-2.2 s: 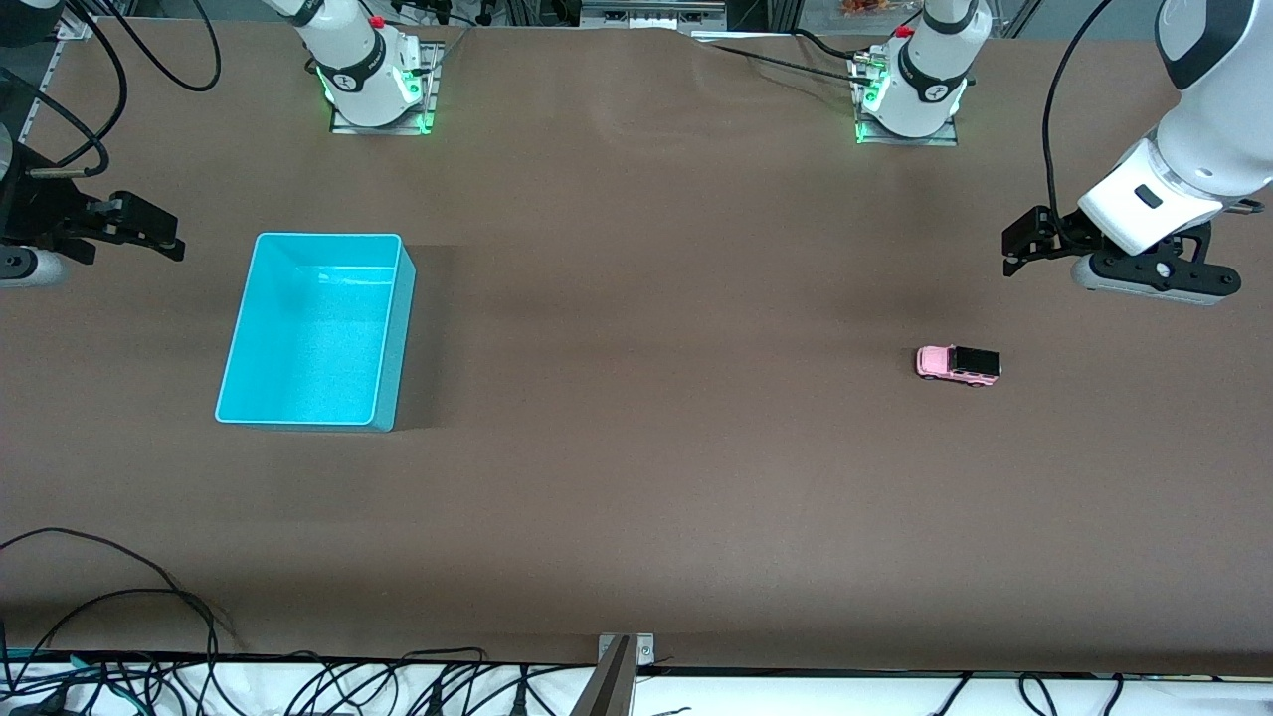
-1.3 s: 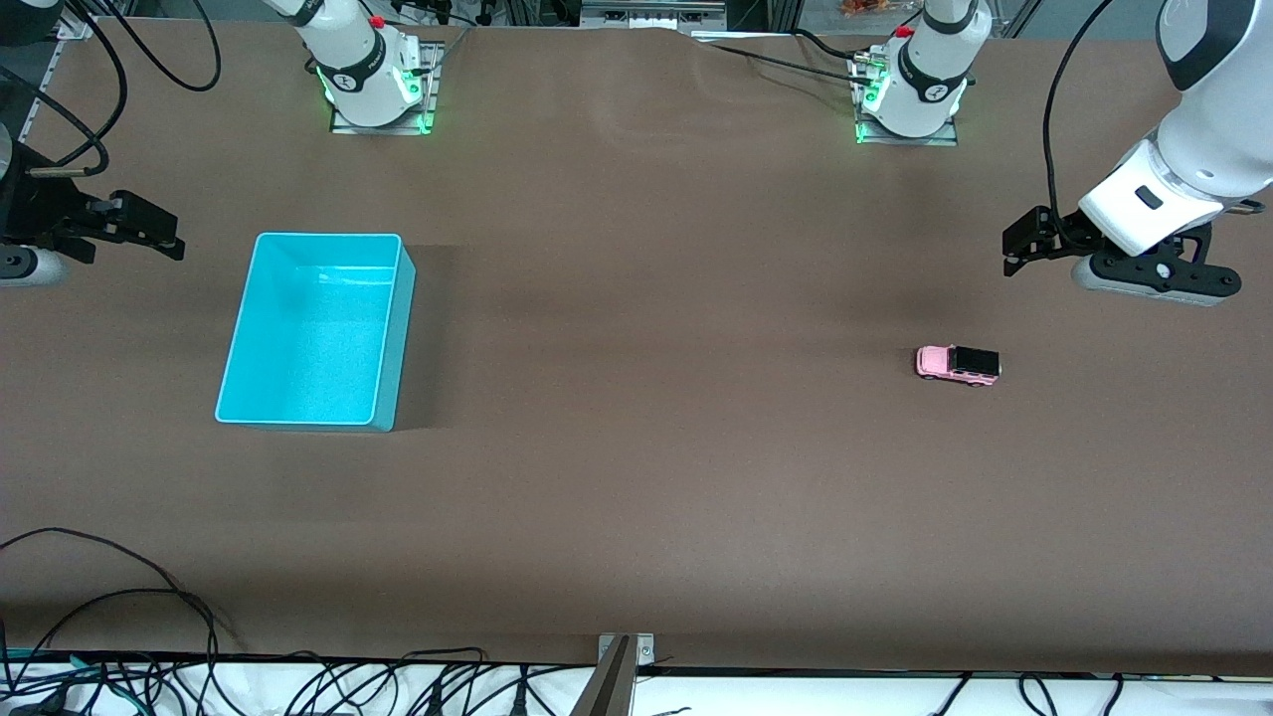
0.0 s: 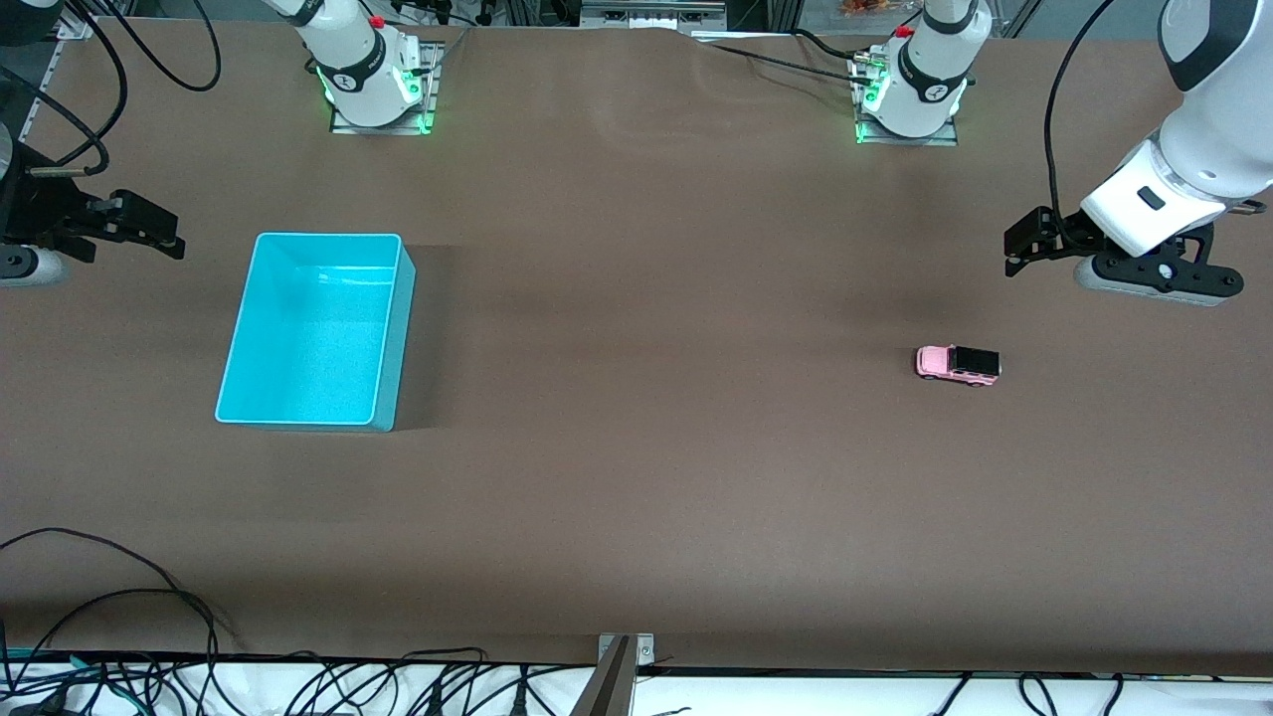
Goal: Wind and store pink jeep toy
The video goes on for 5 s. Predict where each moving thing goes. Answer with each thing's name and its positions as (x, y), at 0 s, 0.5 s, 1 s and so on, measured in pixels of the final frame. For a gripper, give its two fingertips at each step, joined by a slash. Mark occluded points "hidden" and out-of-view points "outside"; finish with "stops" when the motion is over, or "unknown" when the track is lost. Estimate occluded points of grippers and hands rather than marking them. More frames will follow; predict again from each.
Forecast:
robot's left gripper: (1011, 268)/(1087, 280) (1002, 285)/(1076, 297) (1014, 282)/(1090, 294) (1039, 271)/(1110, 306) (1032, 289)/(1063, 348) (1003, 315)/(1015, 373) (977, 327)/(982, 380) (964, 332)/(967, 382) (965, 343)/(967, 391) (960, 358)/(960, 384) (964, 351)/(965, 377)

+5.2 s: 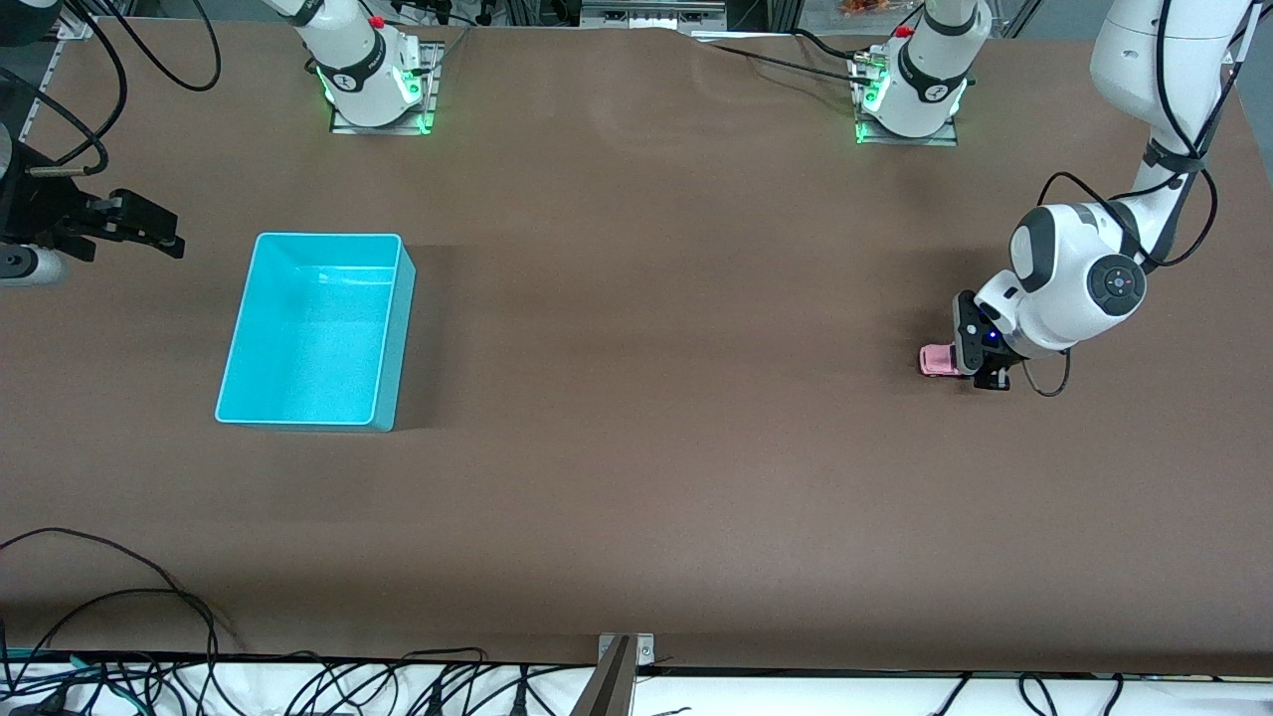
pink toy jeep: (961, 362) (999, 360) (1037, 359) (1056, 358) (1046, 356) (990, 354) (905, 351) (813, 346) (689, 340) (575, 333) (482, 326)
robot's left gripper: (965, 350)/(968, 376) (970, 350)/(973, 376) (1039, 348)/(1044, 374) (1067, 349)/(1071, 374) (1071, 335)/(1077, 382) (1099, 306)/(1109, 359) (1101, 284)/(1117, 336) (1065, 256)/(1102, 303) (1014, 240)/(1070, 278) (986, 237)/(1048, 268) (982, 237)/(1045, 267)
robot's right gripper: (95, 253)/(177, 250) (95, 253)/(177, 250) (95, 253)/(177, 250) (95, 253)/(177, 250) (95, 253)/(177, 250) (95, 253)/(177, 250) (95, 253)/(177, 250) (96, 253)/(177, 250) (96, 253)/(177, 250) (102, 249)/(184, 246) (149, 241)/(228, 229)

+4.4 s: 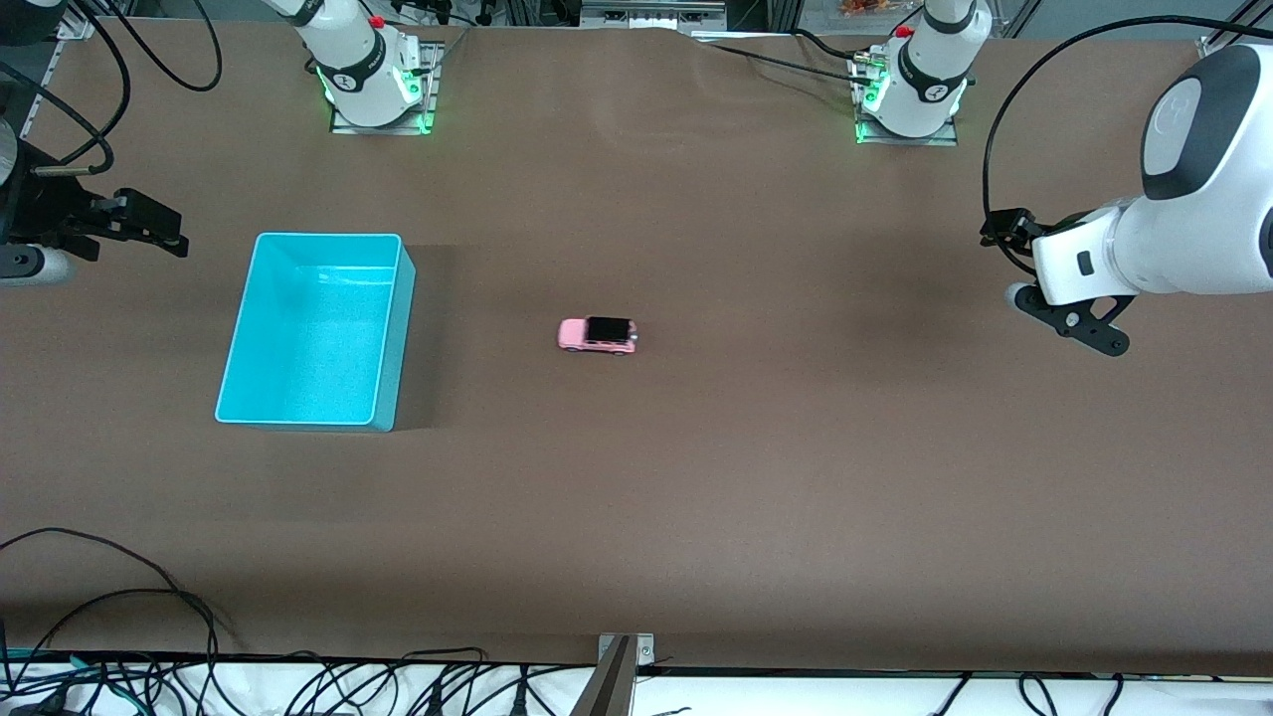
pink toy jeep: (597, 334) (502, 328) (461, 325) (444, 324) (444, 324) (444, 324) (448, 328) (452, 332) hidden (287, 300) (308, 298)
robot's left gripper: (990, 237)/(1051, 270) (982, 236)/(1045, 267) (992, 250)/(1057, 280) (1019, 268)/(1090, 294) (1076, 295)/(1156, 315) (1109, 282)/(1190, 296) (1111, 278)/(1192, 292) (1093, 265)/(1172, 282) stops
robot's right gripper: (100, 252)/(181, 249) (125, 239)/(204, 233) (241, 258)/(303, 211) (349, 313)/(363, 249) (414, 331)/(416, 276) (438, 337)/(440, 287) (450, 336)/(451, 307) (462, 342)/(462, 314) (399, 323)/(402, 289) (283, 315)/(280, 281) (317, 317)/(315, 288)

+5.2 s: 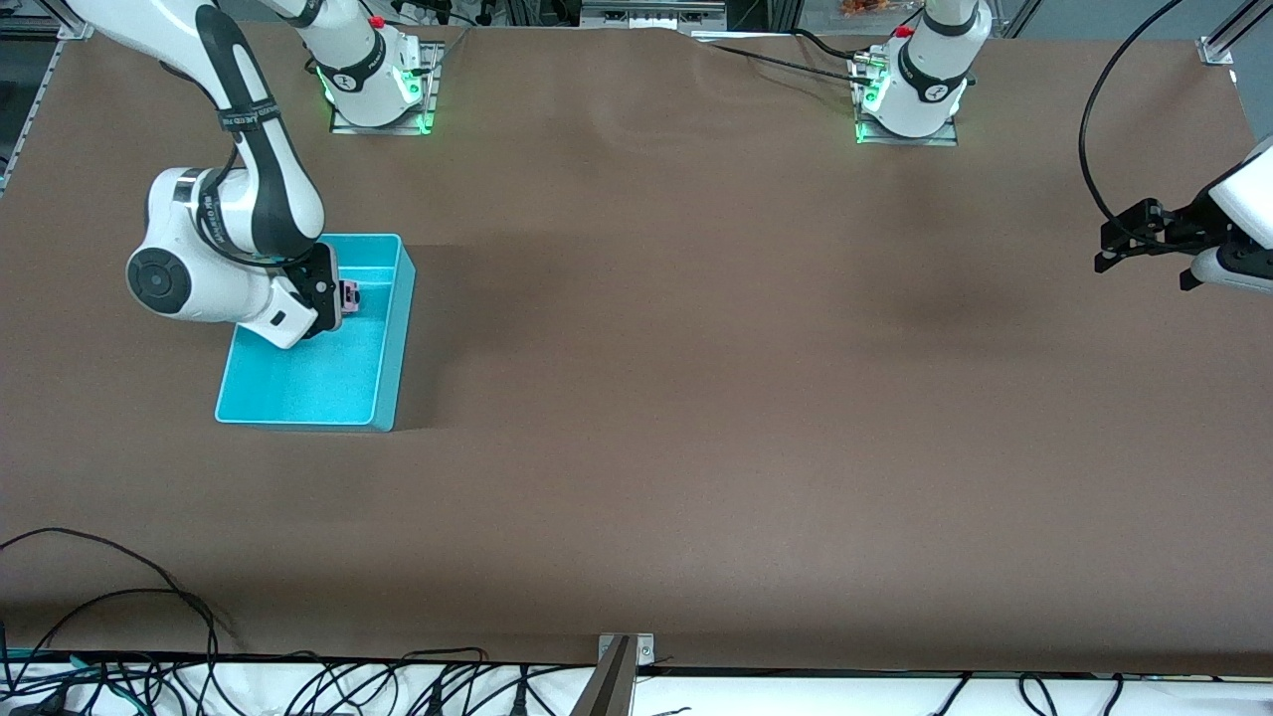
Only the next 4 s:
robot's right gripper: (327, 310)/(325, 282) (335, 304)/(334, 277) (332, 315)/(330, 267) (278, 341)/(289, 281) (190, 319)/(254, 279) (120, 298)/(200, 286) (77, 222)/(160, 215) (86, 207)/(166, 201) (93, 243)/(175, 238)

